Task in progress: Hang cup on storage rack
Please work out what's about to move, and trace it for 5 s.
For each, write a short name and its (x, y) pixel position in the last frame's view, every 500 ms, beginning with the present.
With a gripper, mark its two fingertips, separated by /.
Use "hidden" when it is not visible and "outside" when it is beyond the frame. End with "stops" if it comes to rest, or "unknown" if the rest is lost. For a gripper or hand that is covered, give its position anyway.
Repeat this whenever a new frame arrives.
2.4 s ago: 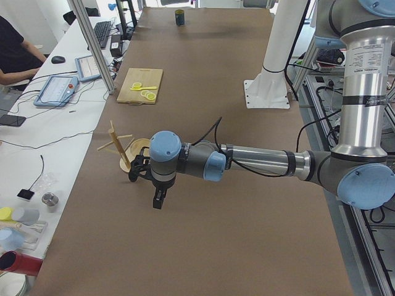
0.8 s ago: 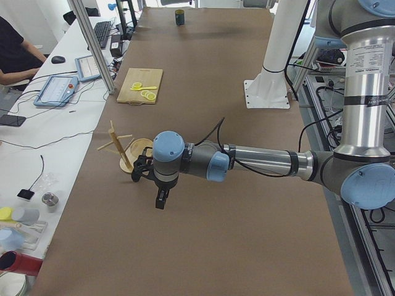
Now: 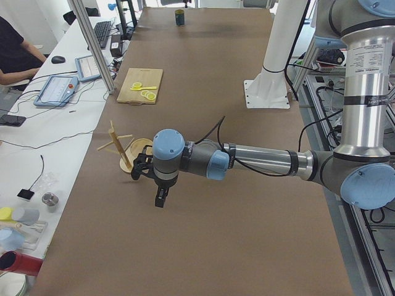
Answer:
dark teal mug with yellow interior: (180, 17) (180, 17) (180, 17) (180, 17) (180, 17) (180, 17) (180, 17) (178, 17) (166, 12) (159, 12) (169, 34)
robot's left gripper: (161, 203)/(168, 181) (160, 197)/(168, 176) (160, 195)/(167, 174) (161, 193)/(168, 173) (161, 193)/(168, 172) (160, 194)/(168, 173) (161, 194)/(168, 173) (161, 195)/(168, 174) stops
robot's right gripper: (188, 8)/(192, 4) (184, 8)/(190, 4) (181, 9)/(187, 5) (180, 8)/(186, 5) (181, 11)/(187, 7) (182, 14)/(188, 9) (183, 15)/(186, 13) (179, 14)/(180, 14) (164, 1)/(164, 1) (160, 10)/(160, 10) (168, 36)/(168, 36)

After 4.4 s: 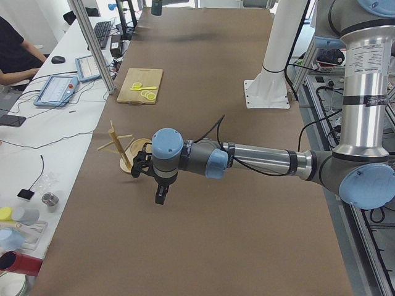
dark teal mug with yellow interior: (157, 7) (166, 29) (176, 51) (188, 68) (194, 77) (195, 81) (196, 84) (197, 86) (196, 87) hidden hidden
robot's left gripper: (162, 199)/(169, 178) (160, 198)/(167, 176) (160, 199)/(167, 178) (161, 202)/(167, 180) (161, 205)/(168, 183) (160, 207)/(166, 185) (160, 207)/(166, 185) (160, 207)/(166, 186) (158, 207)/(164, 185) (154, 200)/(162, 179) (159, 170)/(167, 150)
robot's right gripper: (159, 5)/(160, 5) (166, 30)/(166, 30) (176, 51)/(176, 50) (188, 67)/(188, 66) (193, 74)/(193, 74) (194, 79)/(193, 78) (195, 80)/(194, 80) (195, 81)/(195, 81) (196, 83)/(194, 79) (194, 80)/(190, 73) (185, 68)/(183, 63)

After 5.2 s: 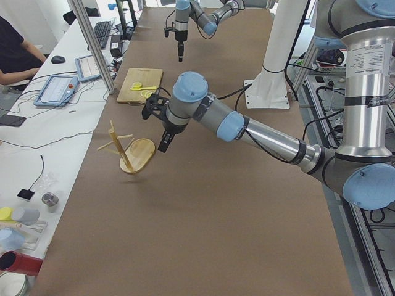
dark teal mug with yellow interior: hidden hidden hidden hidden hidden hidden (196, 88) (196, 87) (192, 81) (178, 77) (154, 75)
robot's left gripper: (162, 149)/(171, 129) (165, 122)/(179, 108) (167, 111)/(180, 99) (177, 103)/(188, 93) (187, 98)/(197, 89) (193, 96)/(203, 87) (195, 95)/(204, 86) (196, 94)/(203, 88) (199, 87)/(201, 85) (184, 81)/(185, 78) (162, 77)/(163, 74)
robot's right gripper: (181, 62)/(181, 57) (175, 44)/(176, 39) (174, 31)/(174, 25) (181, 21)/(181, 15) (185, 15)/(186, 10) (186, 13)/(188, 8) (185, 13)/(188, 8) (184, 12)/(187, 7) (184, 12)/(187, 7) (184, 11)/(187, 6) (187, 11)/(190, 6)

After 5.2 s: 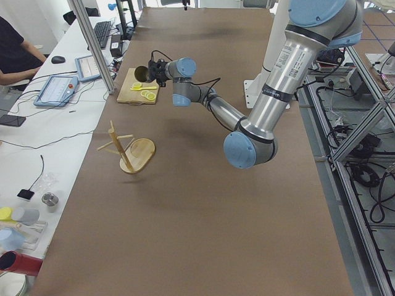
dark teal mug with yellow interior: (143, 74) (130, 77) (116, 80) (116, 84) (121, 89) (118, 97) (116, 103) (115, 107) (115, 113) (116, 119) (117, 123)
robot's left gripper: (153, 78)/(152, 74) (130, 81)/(128, 77) (124, 81)/(122, 77) (131, 81)/(129, 79) (132, 88)/(130, 86) (129, 96)/(128, 94) (127, 101)/(125, 99) (126, 104)/(124, 103) (126, 110)/(124, 109) (127, 117)/(125, 115) (128, 119)/(126, 118)

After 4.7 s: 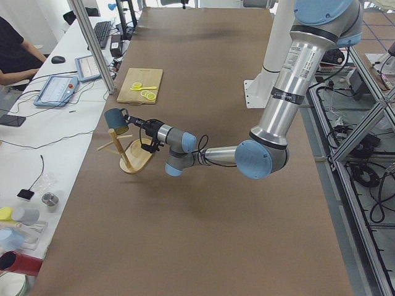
robot's left gripper: (128, 118)/(125, 117) (128, 120)/(126, 119) (129, 122)/(126, 120) (134, 126)/(124, 122) (135, 123)/(125, 119) (142, 119)/(132, 115) (147, 109)/(138, 104) (154, 97)/(148, 89) (158, 97)/(162, 78) (153, 118)/(163, 95) (126, 132)/(132, 109)

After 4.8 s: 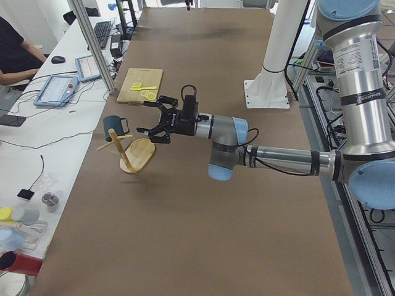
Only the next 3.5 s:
robot's left gripper: (137, 128)/(144, 104) (116, 151)/(121, 130) (133, 201)/(137, 180) (167, 212)/(171, 191) (180, 212)/(182, 191) (184, 212)/(187, 191) stops

